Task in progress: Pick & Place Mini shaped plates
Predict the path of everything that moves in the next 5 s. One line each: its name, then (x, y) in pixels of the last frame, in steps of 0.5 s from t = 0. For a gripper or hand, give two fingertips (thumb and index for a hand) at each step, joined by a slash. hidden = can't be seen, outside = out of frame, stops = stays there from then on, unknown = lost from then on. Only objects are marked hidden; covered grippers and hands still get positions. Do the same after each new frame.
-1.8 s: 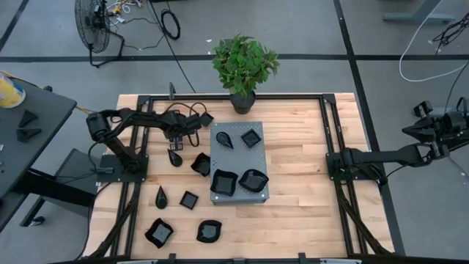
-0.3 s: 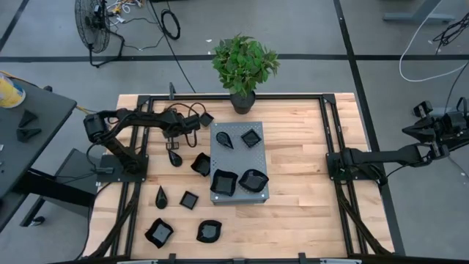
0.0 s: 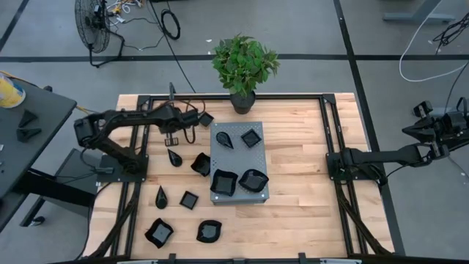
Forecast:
black leaf-shaped plate: hidden (183, 115) (200, 122) (213, 142) (220, 157) (228, 166) (239, 167) (250, 173) (255, 179) (259, 182) (259, 178)
robot's left gripper: (169, 124)/(169, 124) (176, 123)/(176, 123) (193, 131)/(193, 132) (206, 150)/(206, 150) (209, 169)/(209, 169) (218, 170)/(218, 170) (231, 173)/(231, 173) (240, 178)/(240, 178) (248, 185)/(248, 185) (252, 179)/(251, 179) (252, 170)/(252, 170)

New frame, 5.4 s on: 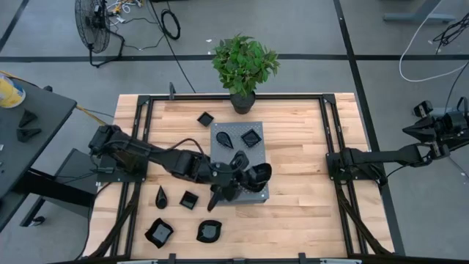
robot's left gripper: (251, 179)/(251, 179) (247, 187)/(247, 188) (244, 180)/(244, 180) (245, 183)/(245, 183) (243, 174)/(243, 175) (248, 175)/(247, 176) (248, 185)/(248, 185) stops

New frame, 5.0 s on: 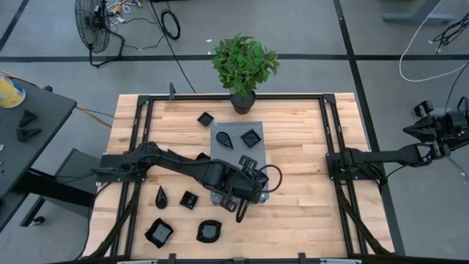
robot's left gripper: (248, 181)/(246, 185) (248, 182)/(245, 188) (239, 173)/(237, 180) (219, 184)/(216, 192) (216, 192)/(213, 200) (209, 207)/(206, 215) (202, 208)/(199, 216) (203, 198)/(199, 206) (197, 166)/(196, 173) (194, 142)/(195, 148) (193, 121)/(195, 126)

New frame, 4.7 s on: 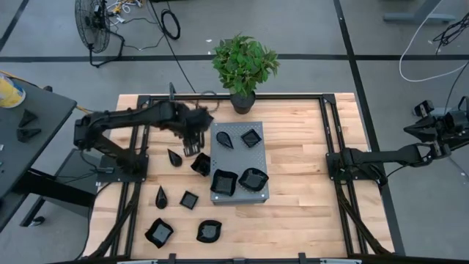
human hand: outside outside (145, 263)/(131, 259) (162, 256)/(145, 247) (177, 250)/(158, 237) (183, 250)/(165, 238) (188, 251)/(171, 240) (192, 252)/(175, 242) stops
robot's left gripper: (194, 134)/(195, 140) (194, 114)/(197, 119) (191, 102)/(194, 104) (192, 107)/(199, 111) (195, 112)/(202, 115) (199, 111)/(206, 114) (200, 114)/(207, 117) (201, 117)/(208, 120) stops

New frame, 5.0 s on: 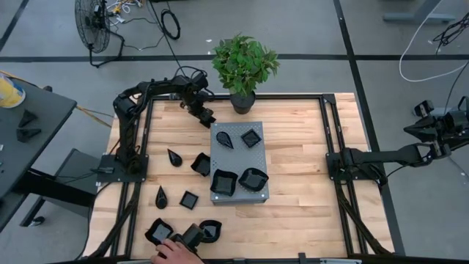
small black square plate: (207, 121) (207, 121) (204, 119) (201, 113) (206, 112) (221, 120) (237, 124) (248, 128) (252, 131) (251, 133) (248, 133)
human hand: (192, 253)/(176, 243) (192, 253)/(175, 243) (183, 253)/(166, 242) (171, 253)/(155, 242) outside outside outside outside outside outside outside
robot's left gripper: (203, 119)/(205, 120) (204, 120)/(204, 120) (200, 117)/(200, 117) (195, 109)/(195, 109) (199, 109)/(199, 109) (215, 118)/(215, 118) (230, 123)/(230, 123) (243, 124)/(243, 124) (248, 129)/(248, 129) (247, 128)/(247, 128) (239, 128)/(239, 128)

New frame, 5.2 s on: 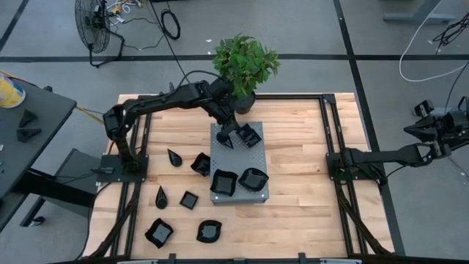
robot's left gripper: (241, 130)/(241, 130) (243, 131)/(243, 131) (244, 130)/(244, 130) (245, 129)/(245, 129) (247, 130)/(247, 130) (246, 131)/(246, 131) (245, 130)/(246, 131) (231, 127)/(233, 130) (210, 128)/(212, 131) (200, 140)/(202, 142) (193, 145)/(197, 149)

